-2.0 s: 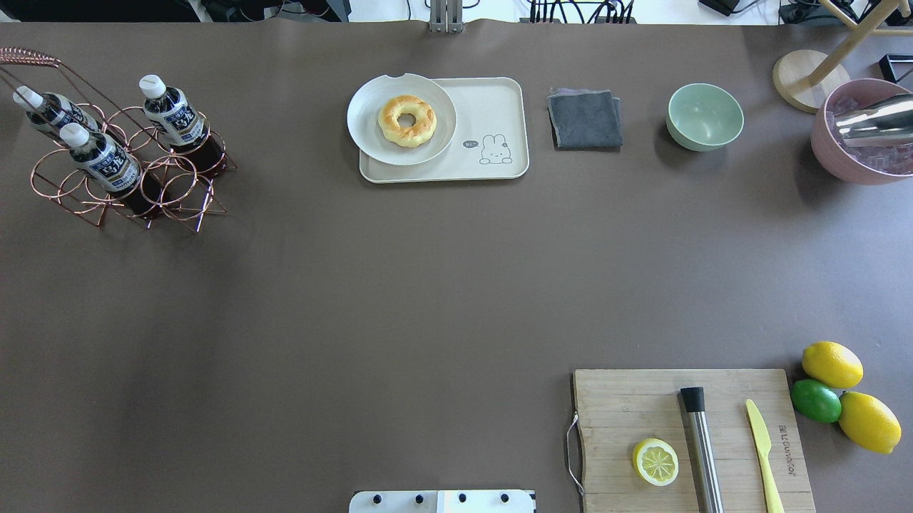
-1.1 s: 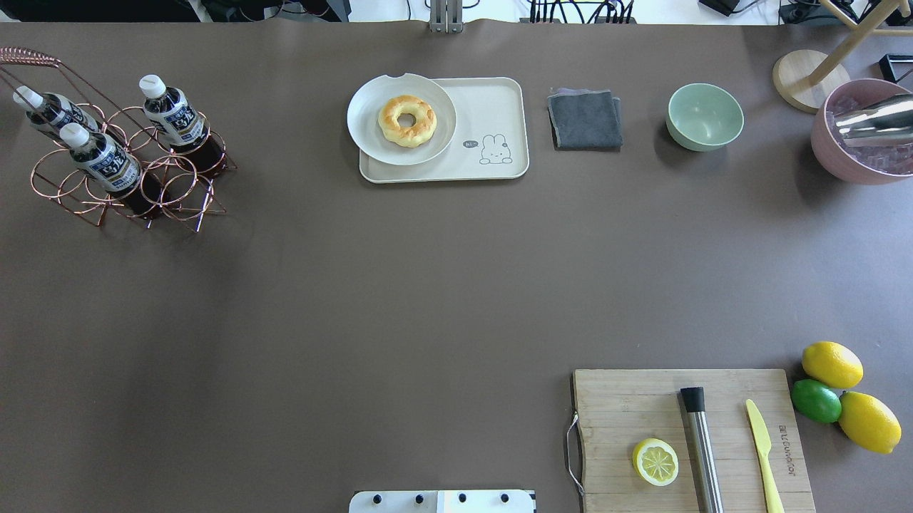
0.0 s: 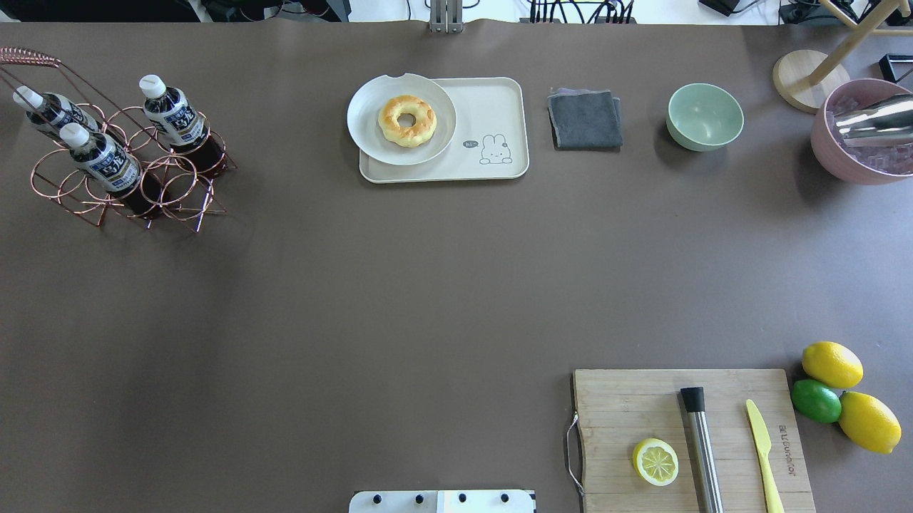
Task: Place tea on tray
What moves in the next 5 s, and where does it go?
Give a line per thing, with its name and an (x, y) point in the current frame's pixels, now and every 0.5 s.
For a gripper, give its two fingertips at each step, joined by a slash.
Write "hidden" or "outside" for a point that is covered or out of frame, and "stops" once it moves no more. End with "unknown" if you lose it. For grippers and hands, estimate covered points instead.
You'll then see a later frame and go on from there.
robot's left gripper: outside outside outside outside outside outside outside outside outside/(55, 172) (18, 149)/(79, 156) (32, 123)/(93, 131)

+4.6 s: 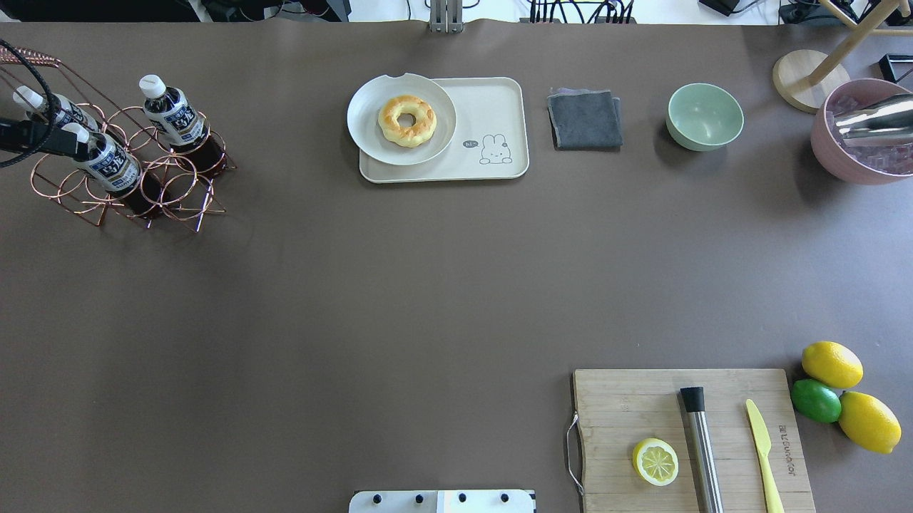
dark tea bottle with white cap: (117, 174) (117, 174) (117, 174) (117, 174) (117, 174) (117, 174) (117, 174) (117, 174) (117, 174) (117, 174) (82, 147)
robot's left gripper: (22, 146)/(83, 153) (36, 118)/(97, 126) (49, 117)/(108, 124) (42, 133)/(101, 139) (36, 137)/(95, 144) (43, 134)/(96, 140) (59, 124)/(103, 129) (59, 124)/(99, 129) (56, 127)/(93, 131) (69, 123)/(90, 126) (29, 92)/(52, 96)

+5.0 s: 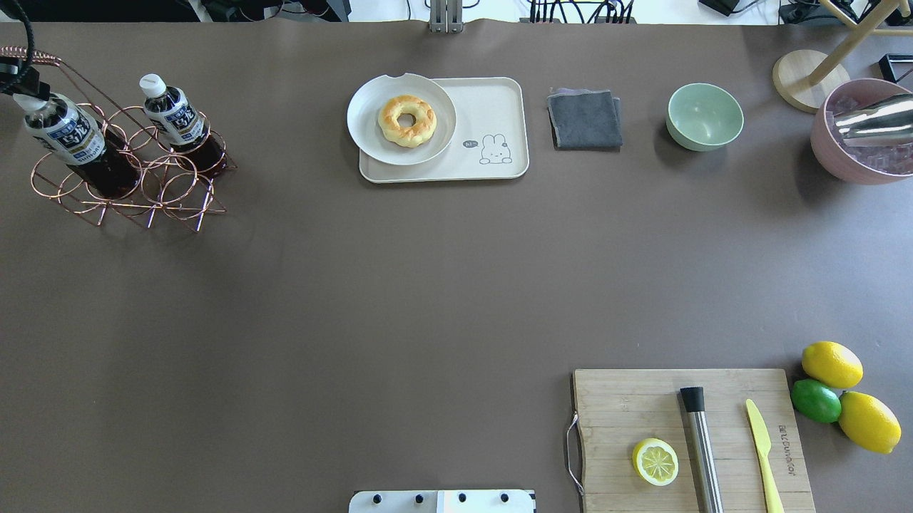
dark tea bottle with white cap: (80, 145) (58, 135) (52, 151) (124, 199) (243, 222) (365, 239) (424, 270) (436, 283) (438, 294) stops
robot's left gripper: (23, 89)/(47, 93) outside outside (21, 143)/(47, 143) (185, 171)/(213, 170) (332, 187)/(359, 184) (398, 225)/(425, 223) (420, 249)/(445, 248) (426, 260)/(450, 259) stops

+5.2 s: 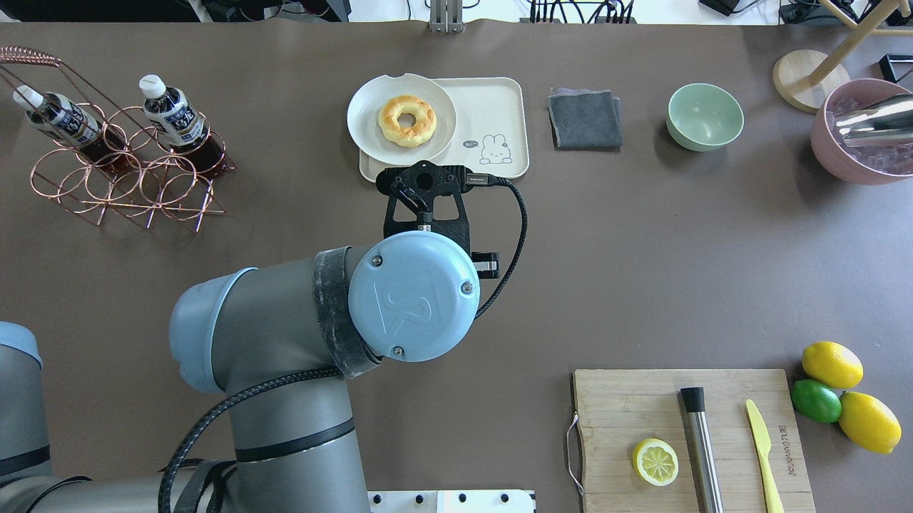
robot's left gripper: (420, 262)/(455, 261) (402, 254)/(473, 252) (333, 200)/(406, 198) (219, 179)/(294, 176) (48, 112)/(133, 114) outside outside outside outside outside outside
robot's right gripper: outside outside outside (901, 164)/outside (771, 144)/(824, 144) (639, 132)/(697, 130) (555, 138)/(618, 141) (490, 160)/(559, 166) (451, 190)/(522, 195) (430, 229)/(500, 231) (400, 264)/(469, 263)

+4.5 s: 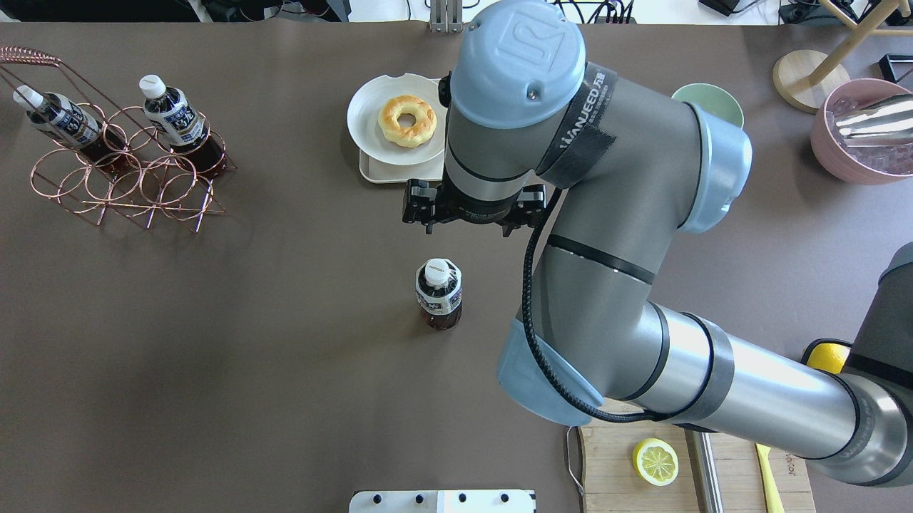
dark tea bottle with white cap: (439, 295) (439, 295) (439, 295) (439, 295) (439, 295) (439, 295) (440, 295) (442, 295) (445, 279) (467, 212) (489, 146)
robot's right gripper: (429, 229)/(500, 231) (399, 264)/(469, 263) (392, 262)/(459, 260) (399, 263)/(463, 261) (401, 264)/(464, 263) (414, 268)/(463, 267) (412, 270)/(460, 269) (424, 273)/(459, 271) (430, 258)/(455, 258) (460, 195)/(486, 196) (481, 97)/(506, 98)

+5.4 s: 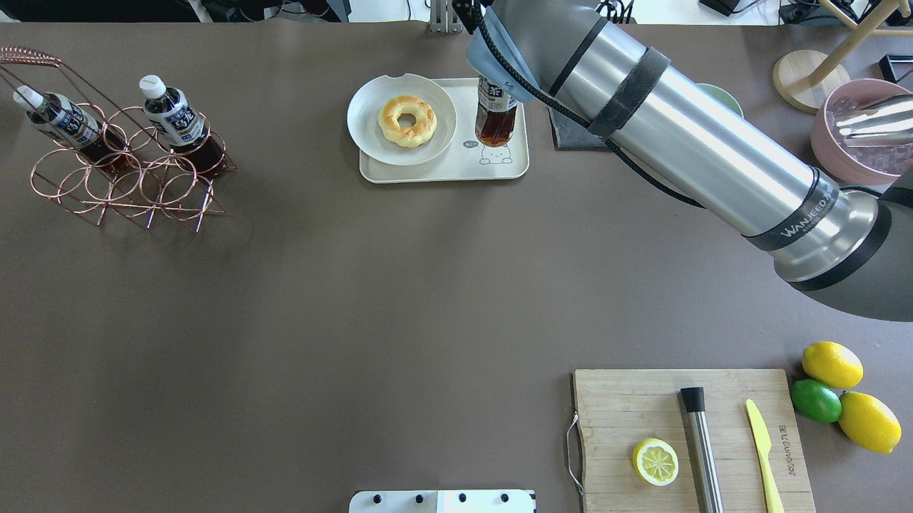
robot's right gripper: (488, 53)/(511, 54) (495, 51)/(517, 52) (493, 50)/(514, 50) (485, 55)/(506, 55) (483, 58)/(506, 57) (463, 49)/(522, 45) (534, 76)/(605, 69) (736, 109)/(804, 86) (884, 136)/outside outside outside

